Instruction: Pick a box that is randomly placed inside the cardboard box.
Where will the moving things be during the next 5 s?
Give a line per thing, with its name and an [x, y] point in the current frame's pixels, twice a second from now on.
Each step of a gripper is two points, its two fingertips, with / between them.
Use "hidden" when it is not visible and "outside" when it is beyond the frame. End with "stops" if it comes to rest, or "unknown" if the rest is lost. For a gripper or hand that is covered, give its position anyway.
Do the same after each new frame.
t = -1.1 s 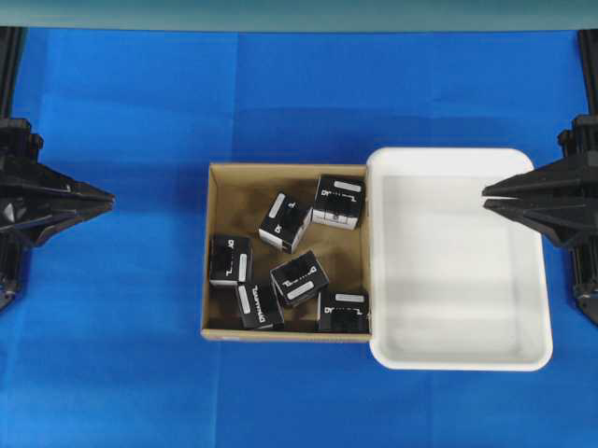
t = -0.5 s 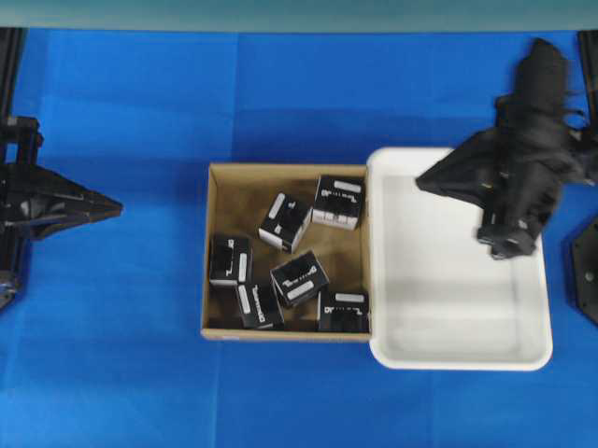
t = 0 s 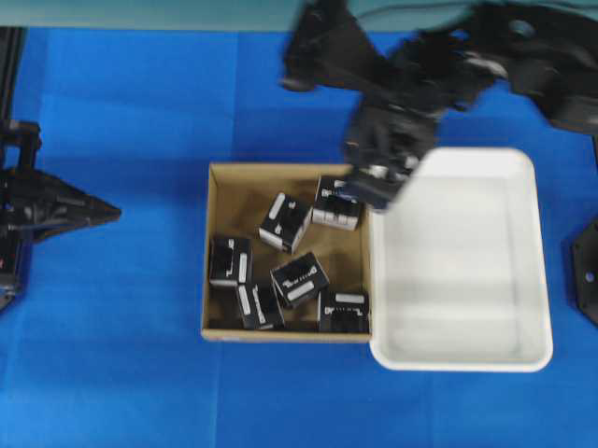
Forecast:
robot's left gripper: [131, 215]/[131, 215] [129, 214]/[129, 214] [124, 211]/[124, 211] [119, 208]/[119, 208] [118, 208]/[118, 208] [89, 223]/[89, 223] [84, 226]/[84, 226] stops
robot's right gripper: [347, 161]/[347, 161] [277, 132]/[277, 130] [235, 200]/[236, 194] [218, 230]/[219, 196] [226, 250]/[229, 185] [220, 292]/[219, 230] [215, 293]/[216, 234] [216, 288]/[217, 230] [217, 284]/[218, 225] [222, 283]/[221, 224] [226, 276]/[224, 217]

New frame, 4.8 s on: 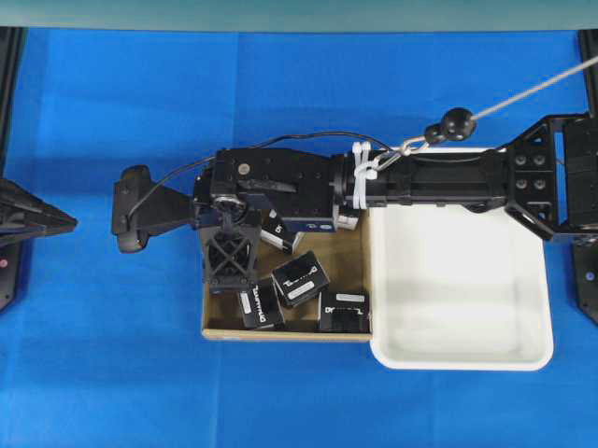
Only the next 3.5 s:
small black box with white label: [230, 259] [230, 259] [237, 248] [272, 193] [378, 182] [425, 197] [418, 209] [413, 211]
robot's right gripper: [225, 277]/[223, 217] [229, 282]/[228, 224] [219, 276]/[218, 229] [220, 235]/[226, 187] [366, 206]/[374, 158] [417, 218]/[420, 173] [403, 231]/[399, 189] [403, 230]/[399, 188]

